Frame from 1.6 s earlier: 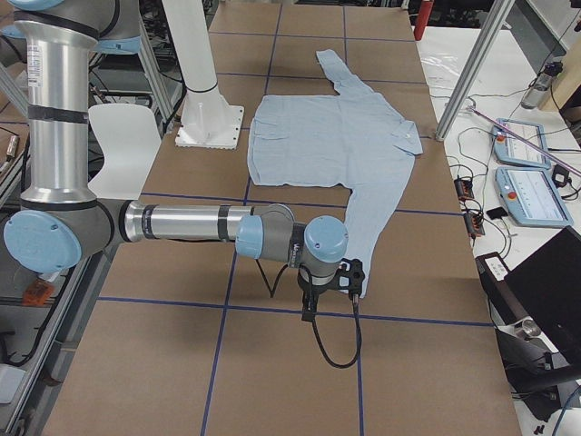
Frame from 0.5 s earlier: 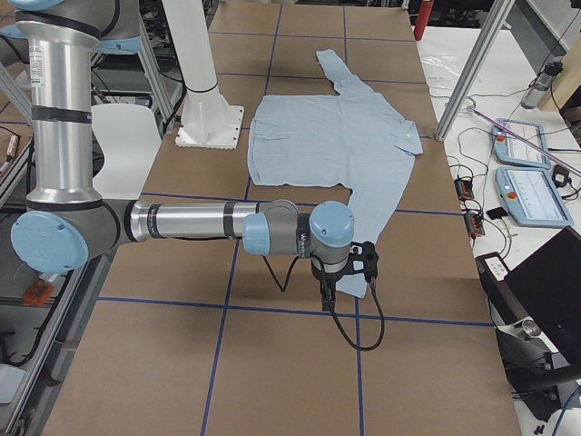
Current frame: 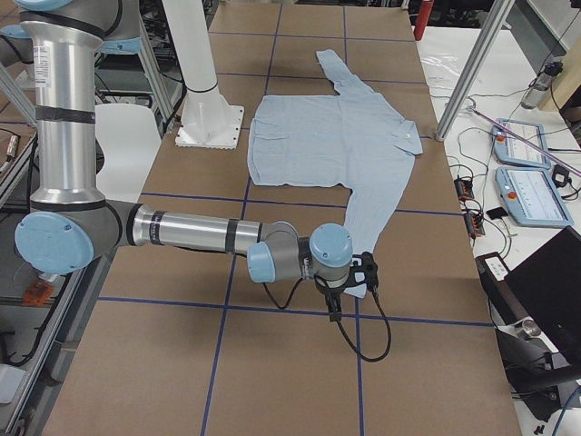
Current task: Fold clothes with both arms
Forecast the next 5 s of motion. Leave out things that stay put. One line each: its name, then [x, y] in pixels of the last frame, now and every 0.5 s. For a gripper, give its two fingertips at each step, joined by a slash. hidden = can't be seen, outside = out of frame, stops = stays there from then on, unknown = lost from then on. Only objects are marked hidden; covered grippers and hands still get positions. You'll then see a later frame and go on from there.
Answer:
robot's right gripper: [328, 280]/[333, 312] [335, 282]/[339, 312] [345, 273]/[348, 301] [343, 272]/[346, 299] [337, 274]/[340, 300] [335, 278]/[337, 299] [336, 279]/[337, 294] [338, 281]/[338, 282] [345, 244]/[345, 245] [359, 173]/[360, 174] [372, 111]/[372, 112]

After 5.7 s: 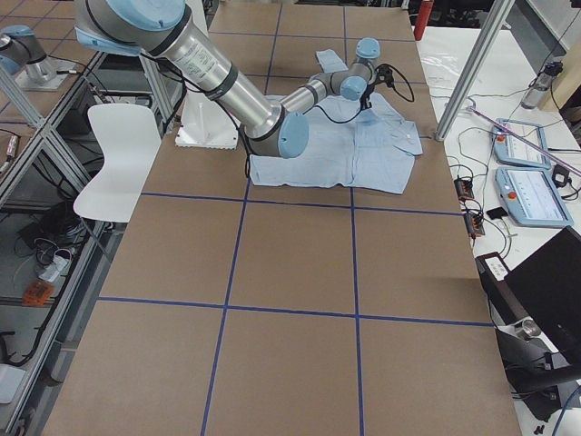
robot's left gripper: outside outside outside outside/[338, 3] [328, 22]/[330, 28] [329, 38]/[330, 45] [330, 43]/[330, 50] [329, 46]/[329, 52] stops
robot's right gripper: [363, 108]/[363, 109] [356, 102]/[358, 108] [353, 85]/[356, 102] [357, 102]/[360, 116] [360, 132]/[368, 148] [360, 142]/[368, 161] stops

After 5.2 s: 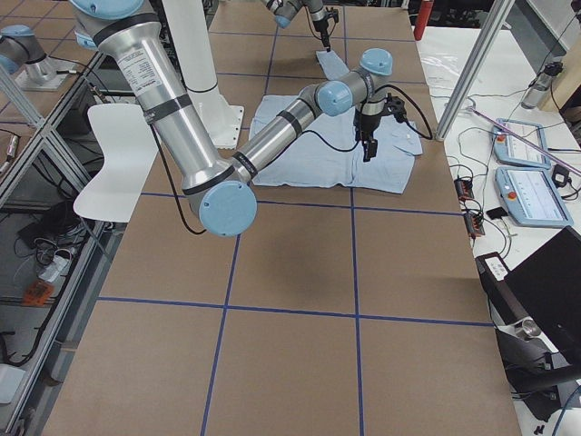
robot's left gripper: [329, 49]/[329, 52] [329, 49]/[329, 52] [329, 50]/[329, 53] [329, 51]/[329, 51] [330, 49]/[329, 49] [341, 48]/[341, 48] [349, 45]/[349, 45] [365, 57]/[365, 57] [374, 84]/[374, 84] [366, 130]/[366, 130] [358, 146]/[358, 146]
robot's right gripper: [358, 142]/[366, 161] [358, 143]/[365, 162] [358, 144]/[365, 163] [357, 144]/[365, 164] [351, 154]/[358, 174] [335, 171]/[341, 192] [320, 192]/[326, 214] stops

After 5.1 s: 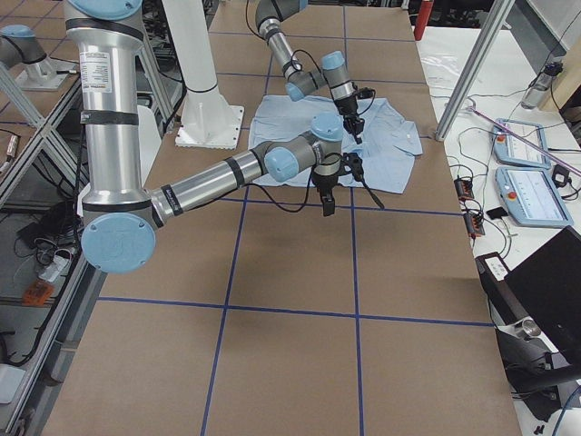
robot's left gripper: [357, 147]/[357, 147] [351, 150]/[353, 151] [339, 146]/[347, 146] [326, 116]/[331, 118] [316, 84]/[318, 88] [313, 77]/[314, 81] [313, 77]/[314, 82] [313, 77]/[314, 81] stops
robot's right gripper: [321, 192]/[327, 214] [320, 192]/[327, 214] [320, 188]/[325, 211] [314, 173]/[316, 196] [293, 167]/[293, 188] [268, 167]/[267, 186] [262, 174]/[260, 192] [261, 177]/[260, 189] [261, 180]/[260, 187] stops

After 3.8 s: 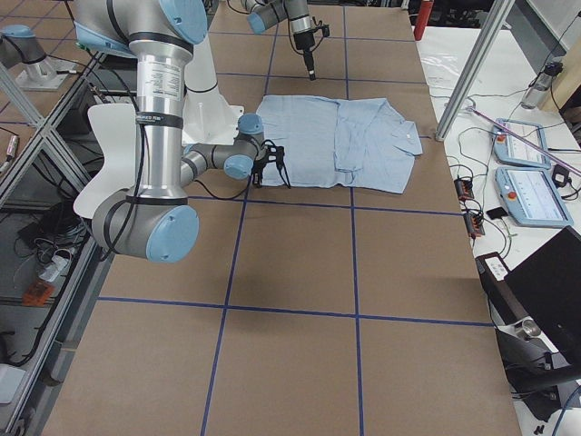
robot's left gripper: [313, 77]/[314, 81] [312, 74]/[313, 78] [312, 74]/[312, 77] [312, 74]/[312, 77] [312, 74]/[312, 78] [311, 75]/[312, 79] [297, 80]/[299, 86] [272, 89]/[274, 98] [268, 92]/[270, 100] [270, 95]/[271, 103] [270, 96]/[271, 102]
robot's right gripper: [261, 179]/[260, 187] [262, 182]/[261, 190] [262, 183]/[261, 189] [263, 180]/[262, 185] [263, 182]/[263, 184] [266, 180]/[266, 180] [270, 176]/[270, 176] stops

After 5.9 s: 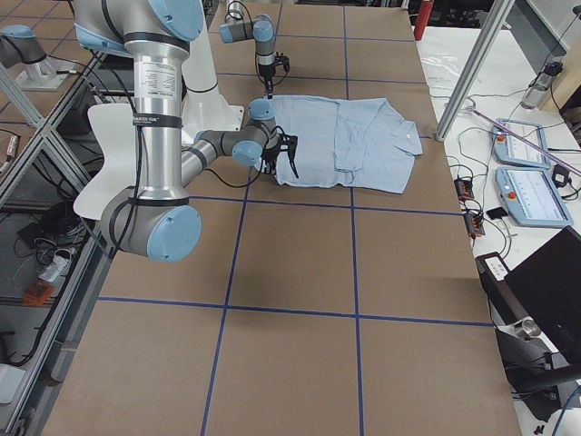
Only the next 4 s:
light blue shirt: [339, 143] [340, 142] [341, 142] [343, 142] [345, 141] [351, 140] [359, 140] [367, 139] [372, 140]
robot's left gripper: [271, 97]/[271, 97] [276, 91]/[276, 91] [282, 88]/[282, 88] [283, 87]/[283, 87] [293, 81]/[293, 81] [315, 67]/[315, 67] [345, 65]/[345, 65] [370, 65]/[370, 65] [382, 77]/[382, 77]
robot's right gripper: [275, 173]/[275, 173] [278, 173]/[278, 173] [282, 173]/[282, 173] [287, 176]/[287, 176] [296, 170]/[296, 170] [317, 157]/[317, 157] [358, 147]/[358, 147] [383, 151]/[383, 151] [391, 158]/[391, 158]

